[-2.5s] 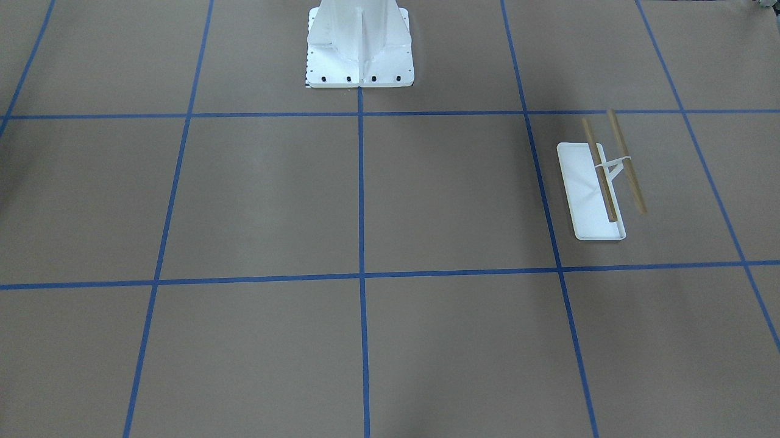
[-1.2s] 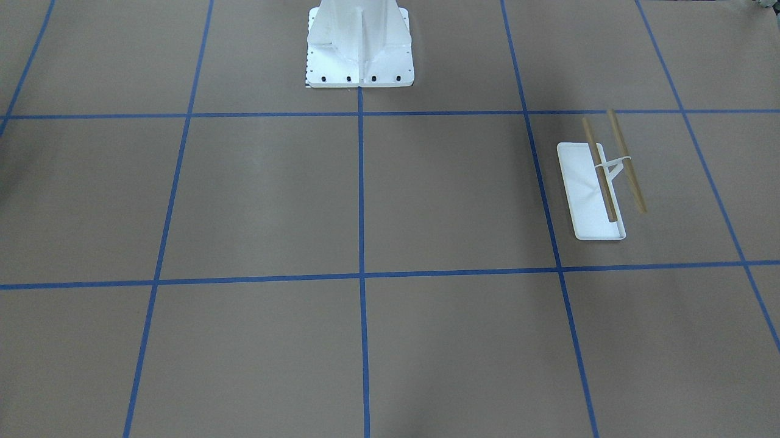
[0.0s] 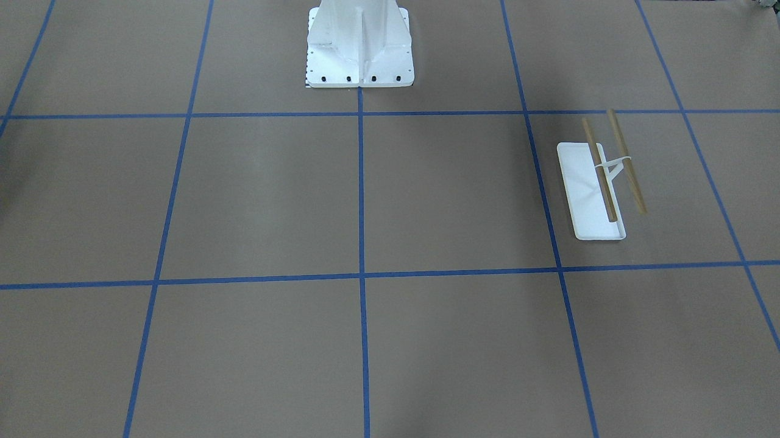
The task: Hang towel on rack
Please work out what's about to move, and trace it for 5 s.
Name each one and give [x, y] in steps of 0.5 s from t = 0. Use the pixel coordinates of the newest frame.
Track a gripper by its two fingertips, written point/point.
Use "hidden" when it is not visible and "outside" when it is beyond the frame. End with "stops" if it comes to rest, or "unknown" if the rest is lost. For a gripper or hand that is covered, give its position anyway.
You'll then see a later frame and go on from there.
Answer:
blue and grey towel: hidden hidden hidden hidden [104, 221] [177, 199] [260, 173] [296, 164] [320, 158] stops
robot's left gripper: outside outside outside outside/[772, 188] [696, 219]/[659, 225] [580, 214]/[543, 226] [494, 192]/[456, 210] [429, 184]/[390, 204] [389, 176]/[350, 195] [370, 169]/[330, 186] [355, 167]/[324, 179]
robot's right gripper: outside outside outside outside [31, 174]/[31, 174] [127, 147]/[127, 148] [236, 114]/[235, 115] [300, 100]/[300, 100] [316, 98]/[315, 98] stops

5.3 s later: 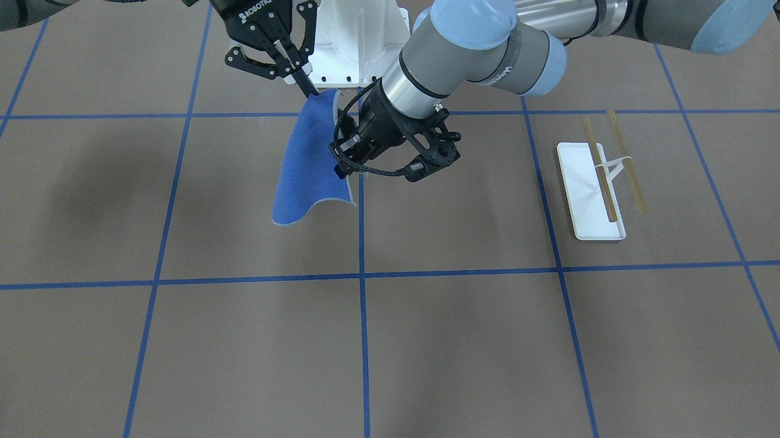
blue and grey towel: [313, 159] [320, 156] [354, 170] [391, 186] [462, 200] [506, 165] [545, 164] [584, 163] [600, 165] [600, 169] [601, 172]
robot's left gripper: [341, 174]/[334, 176] [342, 179]/[341, 180] [363, 195]/[362, 195] [406, 184]/[405, 185] [485, 164]/[485, 164] [533, 146]/[533, 146] [581, 141]/[581, 141] [633, 143]/[633, 143] [674, 154]/[674, 154] [691, 166]/[690, 166] [720, 180]/[693, 184]
robot's right gripper: [316, 96]/[316, 96] [312, 93]/[311, 93] [298, 91]/[277, 104] [239, 119]/[181, 142] [101, 189]/[29, 204] outside outside outside outside outside outside

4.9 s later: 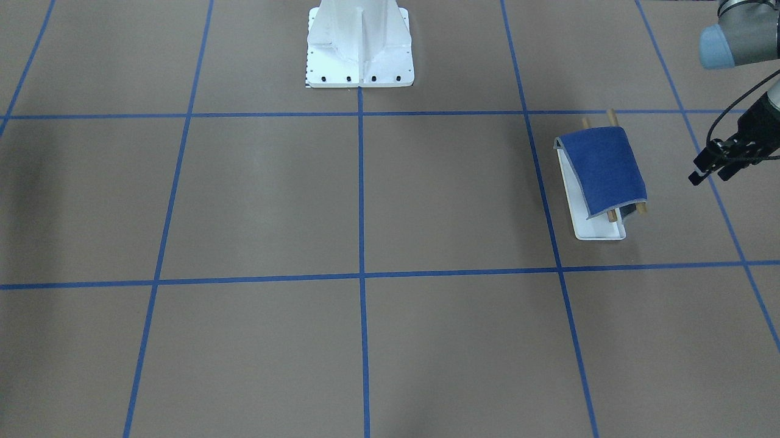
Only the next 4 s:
robot's left gripper: [713, 179]/[691, 182] [745, 185]/[707, 191] outside/[776, 190] outside outside stops

